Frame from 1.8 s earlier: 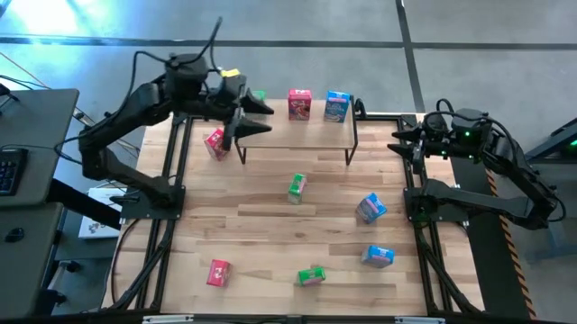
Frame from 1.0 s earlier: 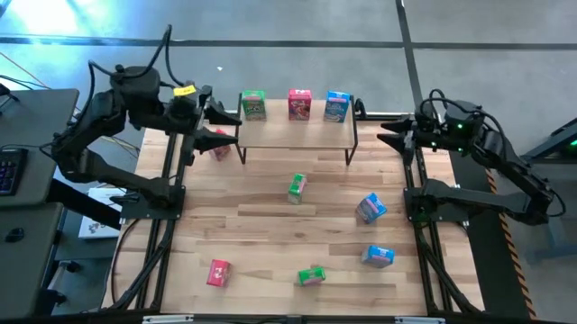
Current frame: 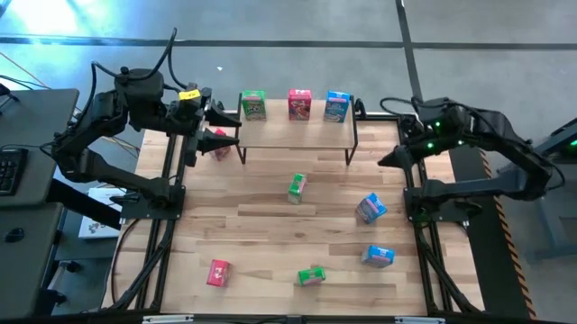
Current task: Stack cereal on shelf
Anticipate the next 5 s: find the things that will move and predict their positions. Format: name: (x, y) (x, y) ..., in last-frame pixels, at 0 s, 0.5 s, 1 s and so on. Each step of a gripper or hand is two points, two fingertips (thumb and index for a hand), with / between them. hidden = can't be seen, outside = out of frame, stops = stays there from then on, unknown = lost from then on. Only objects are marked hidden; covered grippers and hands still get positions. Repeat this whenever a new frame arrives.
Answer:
blue cereal box: (371, 208) (371, 208) (371, 208) (371, 208) (371, 208) (371, 208) (369, 208) (362, 206) (346, 191) (337, 150) (340, 113)
robot's left gripper: (242, 126)/(239, 142) (242, 126)/(239, 142) (241, 127)/(239, 143) (241, 128)/(239, 143) (241, 127)/(239, 143) (242, 128)/(239, 143) (242, 128)/(239, 143) (242, 127)/(239, 143) (242, 105)/(246, 120) (249, 96)/(256, 110) (244, 83)/(253, 96)
robot's right gripper: (377, 164)/(383, 160) (379, 194)/(386, 188) (380, 201)/(389, 194) (374, 200)/(386, 190) (370, 206)/(383, 195) (370, 213)/(383, 204) (371, 214)/(381, 207) (367, 213)/(373, 208) (352, 197)/(358, 192) (348, 153)/(352, 147) (353, 114)/(356, 106)

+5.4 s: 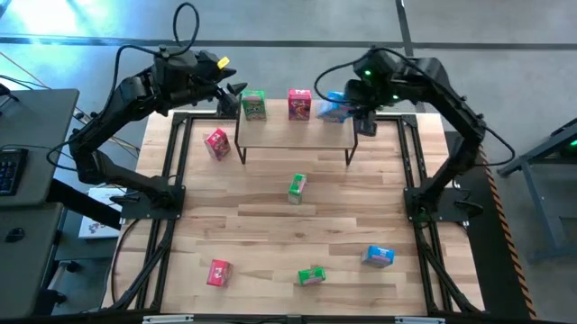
robot's right gripper: (349, 113)/(350, 104) (344, 114)/(344, 106) (349, 123)/(349, 115) (352, 124)/(353, 116) (350, 123)/(350, 115) (348, 121)/(348, 114) (349, 122)/(349, 115) (347, 124)/(347, 116) (345, 124)/(345, 114) (345, 124)/(345, 111) (344, 121)/(345, 107)

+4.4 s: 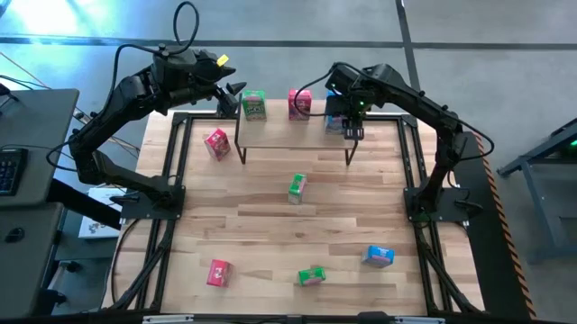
human hand: outside outside outside outside outside outside outside outside outside (554, 162)/(535, 163) (539, 78)/(522, 70)
robot's left gripper: (235, 71)/(245, 83) (235, 71)/(245, 83) (235, 71)/(245, 83) (235, 71)/(245, 83) (235, 71)/(245, 83) (235, 70)/(245, 83) (235, 70)/(245, 82) (244, 84)/(253, 92) (258, 100)/(266, 104) (275, 120)/(284, 125) (286, 137)/(298, 142)
robot's right gripper: (345, 124)/(345, 111) (344, 123)/(345, 109) (346, 118)/(346, 103) (352, 114)/(355, 99) (362, 110)/(369, 97) (377, 111)/(385, 100) stops

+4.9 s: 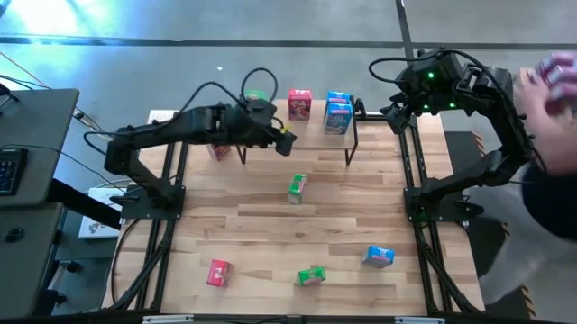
green cereal box: (297, 188) (297, 188) (297, 188) (297, 188) (297, 188) (297, 188) (297, 188) (296, 189) (296, 190) (289, 190) (279, 176)
human hand: (541, 79)/(524, 70) (533, 71)/(514, 69) (524, 62)/(505, 68) (518, 56)/(498, 67) outside outside outside outside outside outside outside
robot's left gripper: (285, 133)/(296, 138) (288, 153)/(300, 157) (292, 167)/(304, 171) (291, 172)/(303, 176) (290, 177)/(302, 181) (291, 178)/(303, 182) (292, 183)/(304, 188) (291, 182)/(303, 187) (291, 183)/(299, 188) (288, 186)/(294, 192) (276, 172)/(279, 180)

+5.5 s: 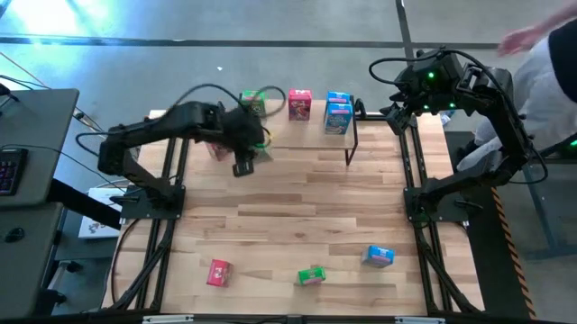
green cereal box: (261, 149) (253, 116) stops
human hand: (514, 52)/(499, 48) (508, 59)/(495, 61) outside outside outside outside outside outside outside outside outside
robot's left gripper: (254, 144)/(256, 154) (244, 118)/(244, 128) (249, 113)/(249, 123) (251, 114)/(251, 124) (253, 117)/(253, 126) (253, 116)/(253, 125) (253, 113)/(252, 126) (252, 106)/(252, 121) (246, 94)/(249, 110) (215, 101)/(224, 114) (198, 116)/(211, 125)

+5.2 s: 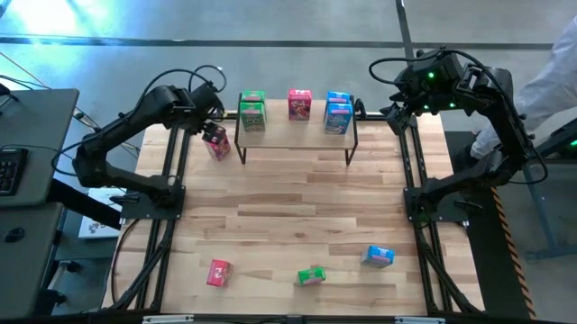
pink cereal box: (217, 144) (217, 144) (217, 144) (217, 144) (218, 148) (219, 154) (218, 163) (235, 167) (252, 170) (265, 172) (276, 171)
robot's left gripper: (196, 127)/(209, 133) (203, 137)/(216, 142) (205, 136)/(217, 141) (207, 140)/(219, 145) (209, 141)/(216, 144) (205, 150)/(211, 153) (205, 160)/(210, 163) (223, 166)/(225, 171) (239, 164)/(239, 171) (251, 168)/(250, 175) (262, 163)/(262, 171)

